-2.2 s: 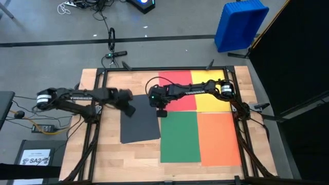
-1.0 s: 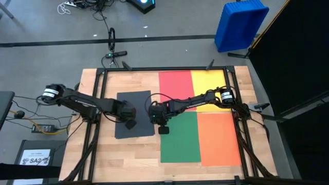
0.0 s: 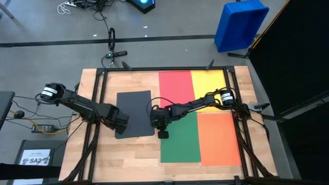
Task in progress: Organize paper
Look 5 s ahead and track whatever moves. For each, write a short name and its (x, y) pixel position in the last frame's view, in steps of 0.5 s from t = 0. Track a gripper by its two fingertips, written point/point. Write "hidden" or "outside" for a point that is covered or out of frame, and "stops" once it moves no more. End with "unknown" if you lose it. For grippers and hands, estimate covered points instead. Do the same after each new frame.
black paper sheet: (134, 114) (134, 114) (134, 114) (135, 114) (135, 114) (136, 115) (136, 115) (137, 115) (140, 109) (140, 99) (140, 94)
robot's left gripper: (112, 127)/(112, 127) (113, 129)/(113, 129) (114, 130)/(114, 130) (117, 131)/(117, 131) (118, 131)/(118, 131) (116, 128)/(116, 128) (123, 124)/(123, 124) (127, 123)/(127, 123) (130, 118)/(130, 118) (129, 107)/(129, 107) (129, 101)/(129, 101)
robot's right gripper: (156, 127)/(156, 127) (156, 128)/(156, 128) (156, 128)/(156, 128) (155, 128)/(155, 128) (156, 128)/(156, 128) (156, 128)/(156, 128) (156, 129)/(156, 129) (156, 121)/(156, 121) (160, 113)/(160, 113) (168, 111)/(168, 111) (169, 113)/(169, 113)

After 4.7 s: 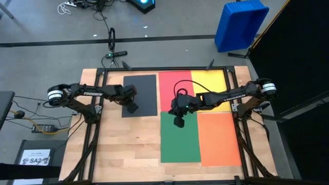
robot's left gripper: (129, 104)/(129, 104) (129, 99)/(129, 99) (130, 99)/(130, 99) (131, 98)/(131, 98) (131, 96)/(131, 96) (129, 84)/(129, 84) (133, 100)/(133, 100) stops
robot's right gripper: (169, 112)/(169, 112) (169, 113)/(169, 113) (169, 113)/(169, 113) (169, 113)/(169, 113) (169, 111)/(169, 111) (195, 87)/(195, 87) (204, 98)/(204, 98) stops

